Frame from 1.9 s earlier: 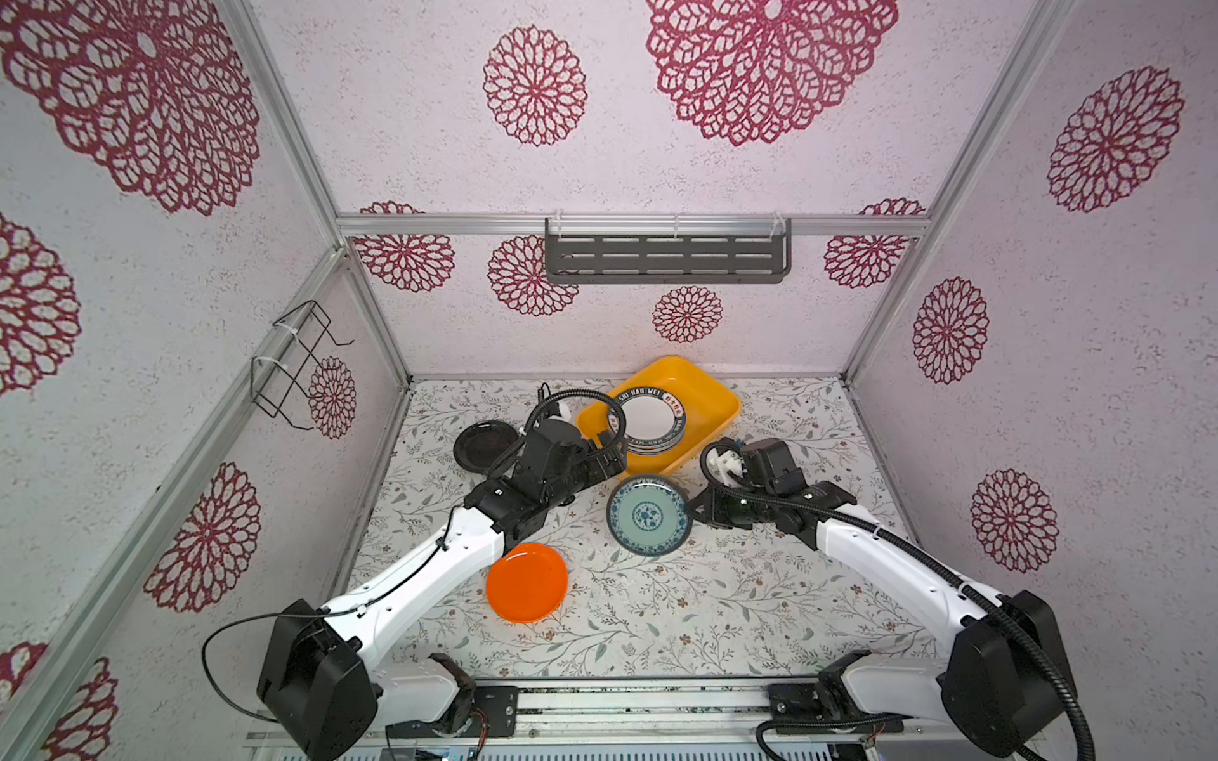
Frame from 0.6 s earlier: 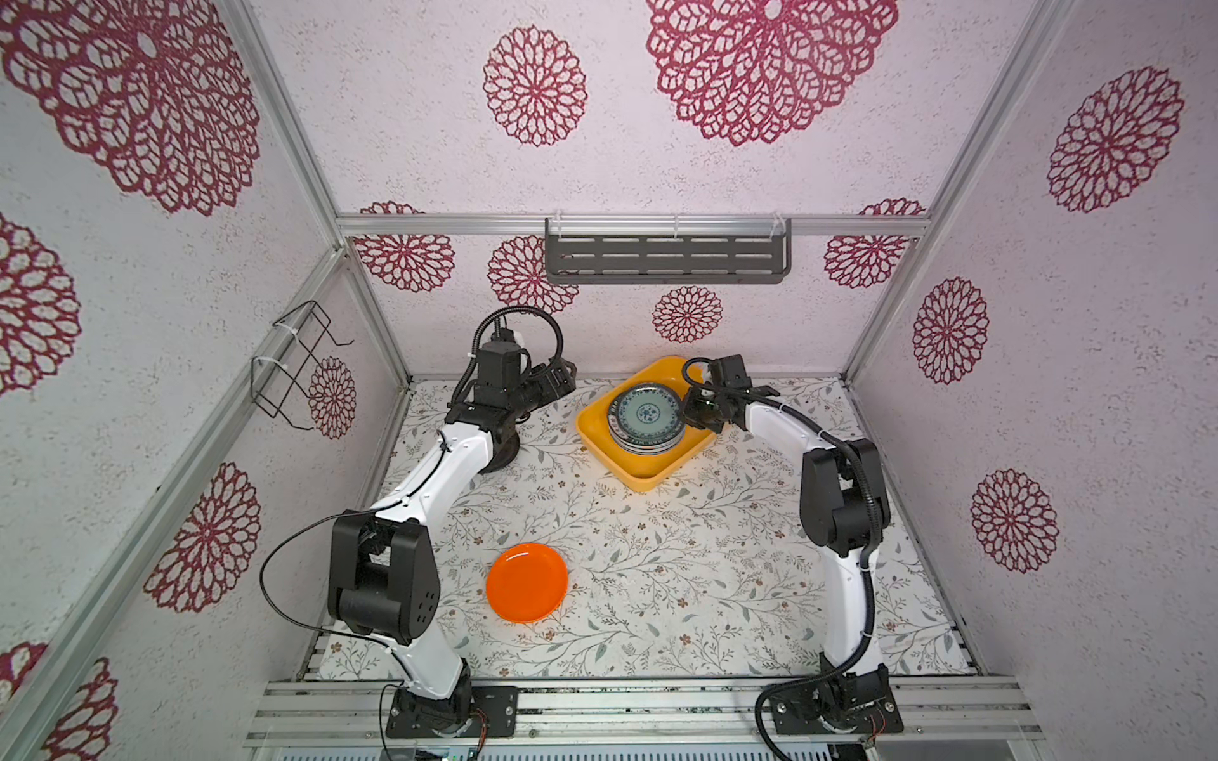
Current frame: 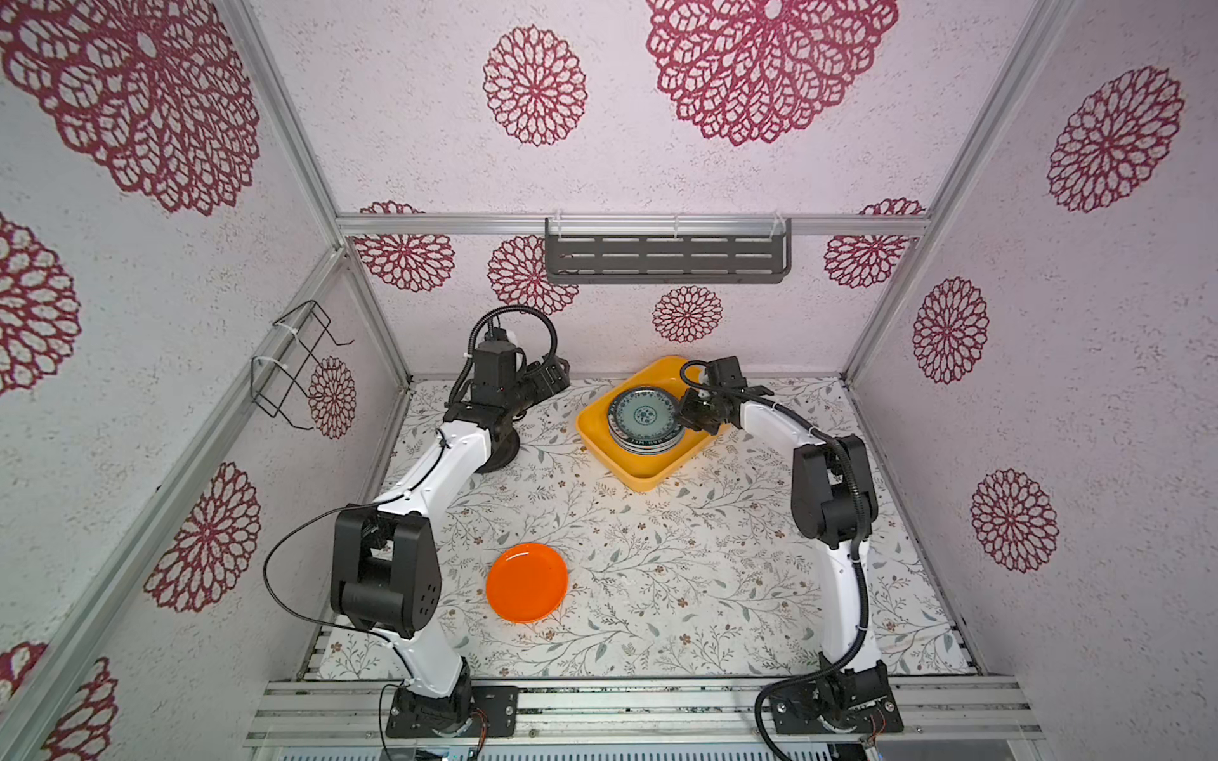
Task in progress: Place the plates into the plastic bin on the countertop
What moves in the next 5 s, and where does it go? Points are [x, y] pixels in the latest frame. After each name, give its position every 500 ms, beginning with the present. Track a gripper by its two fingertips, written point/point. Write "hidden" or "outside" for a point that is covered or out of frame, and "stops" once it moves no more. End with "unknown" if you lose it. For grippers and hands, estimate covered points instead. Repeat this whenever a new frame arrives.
orange plate: [527, 582] [527, 582] [527, 582] [527, 582] [528, 582] [547, 567] [594, 527] [600, 521] [607, 511] [608, 499] [595, 453]
robot's left gripper: [531, 384]/[566, 364] [521, 400]/[556, 378] [480, 446]/[515, 414] [466, 554]/[495, 510] [479, 601]/[507, 556] [514, 601]/[542, 559] [576, 556]/[598, 526] [580, 555]/[597, 532] [590, 543]/[595, 535] [585, 527]/[587, 524] [567, 480]/[569, 478]
robot's right gripper: [677, 415]/[678, 416] [671, 410]/[686, 418] [676, 401]/[702, 412] [688, 421]/[722, 433] [710, 455]/[746, 465] [728, 482]/[766, 493] [734, 491]/[772, 505] [737, 492]/[775, 507] [736, 489]/[773, 504] [728, 484]/[761, 500] [713, 470]/[743, 486]

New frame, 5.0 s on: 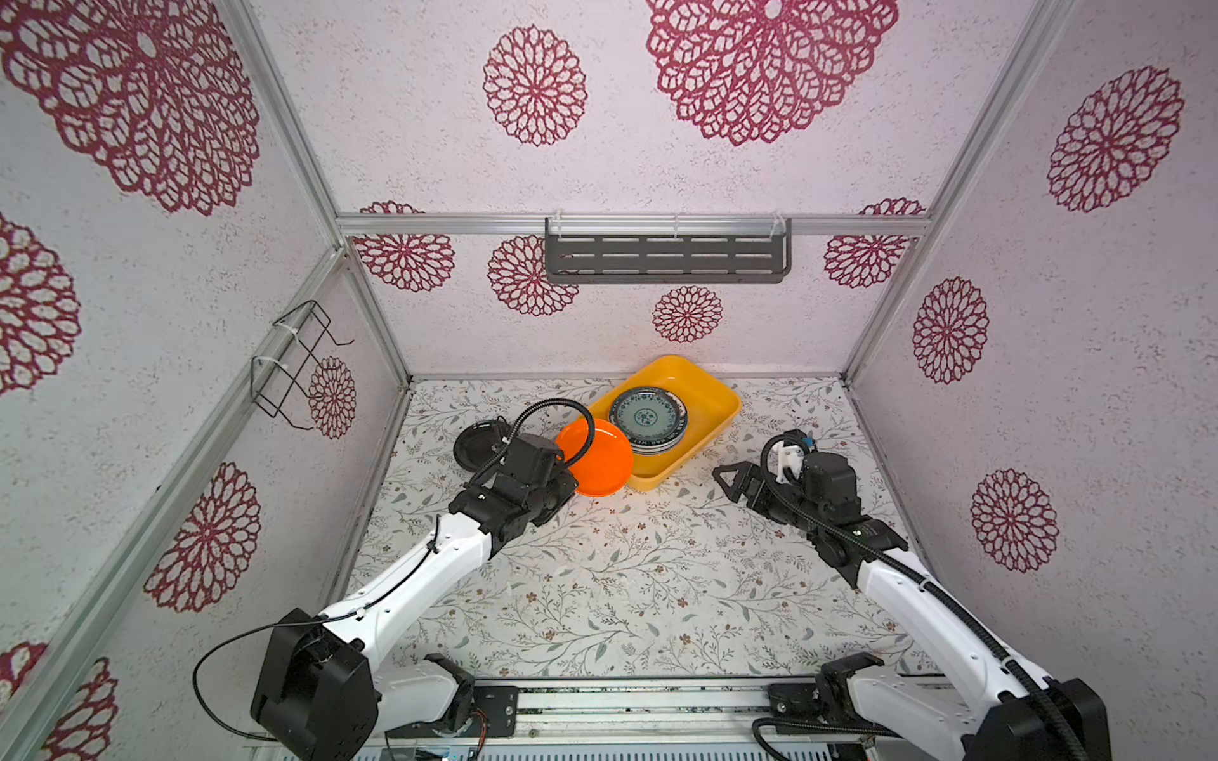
orange plate: [594, 457] [619, 407] [640, 395] [642, 395] [643, 403] stops
robot's left gripper: [568, 484]/[570, 481] [589, 430]/[591, 428] [611, 411]/[613, 410] [606, 407]/[614, 400] [552, 415]/[575, 393] [496, 421]/[520, 389] [462, 429]/[485, 394] [438, 445]/[461, 410] [438, 454]/[461, 421] [444, 462]/[466, 432] [453, 468]/[471, 443]
robot's right gripper: [715, 472]/[745, 488] [693, 419]/[716, 433] [671, 395]/[683, 405] [669, 398]/[670, 399] [671, 403]/[673, 405] [672, 399]/[674, 400] [671, 404]/[673, 405] [665, 398]/[678, 406] [653, 390]/[679, 401] [658, 387]/[691, 398] [656, 370]/[691, 380]

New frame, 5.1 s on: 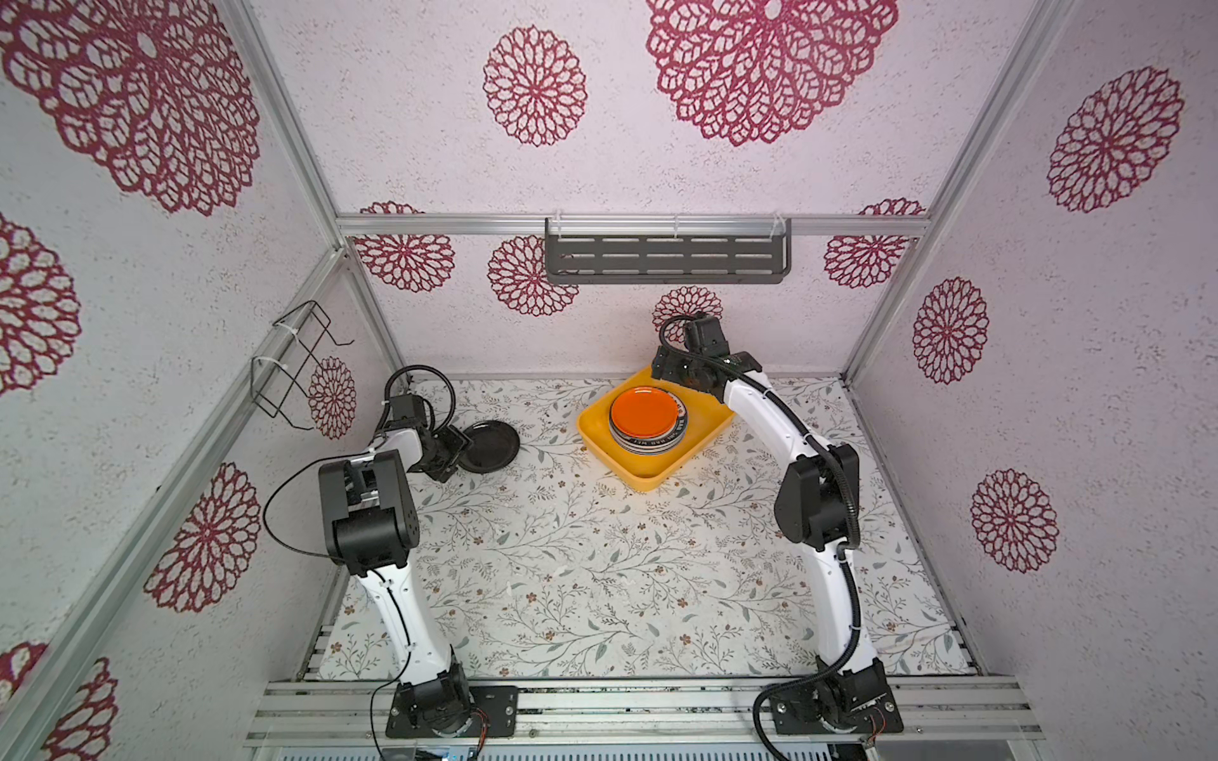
black plate: [485, 447] [491, 443] [505, 426] [527, 405] [585, 400] [630, 403] [647, 398] stops
robot's left gripper: [456, 468]/[472, 445] [466, 462]/[472, 453] [482, 452]/[483, 450] [499, 417]/[500, 415] [557, 416]/[558, 414] [605, 408]/[607, 407] [614, 403]/[616, 402] [611, 404]/[630, 395] [579, 385]/[624, 373] [549, 367]/[598, 357] [530, 350]/[580, 340]
robot's right gripper: [655, 363]/[690, 373] [653, 357]/[689, 367] [664, 388]/[700, 397] [691, 402]/[730, 414] [693, 413]/[727, 424] [678, 408]/[699, 417] [680, 407]/[686, 410] stops

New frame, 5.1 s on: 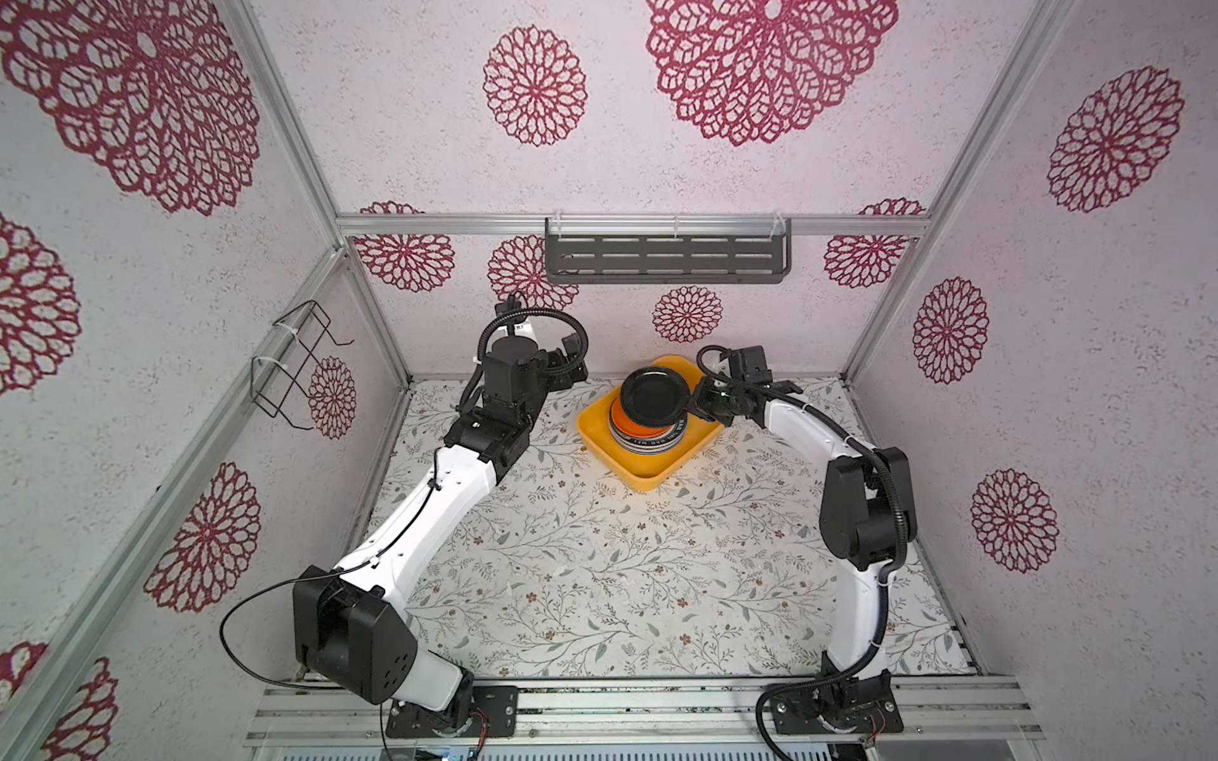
robot's left gripper: [526, 348]/[576, 337] [513, 343]/[561, 332] [502, 340]/[548, 328] [494, 340]/[539, 328] [484, 347]/[526, 332] [418, 400]/[464, 379] [412, 480]/[460, 465] stops
robot's right gripper: [686, 402]/[687, 403] [678, 400]/[679, 401] [676, 407]/[678, 408] [673, 410]/[679, 414] [668, 411]/[692, 423] [697, 390]/[740, 403] [776, 433]/[828, 452] [812, 462]/[868, 485] [810, 507]/[863, 526] [800, 485]/[852, 499] [800, 481]/[850, 493]

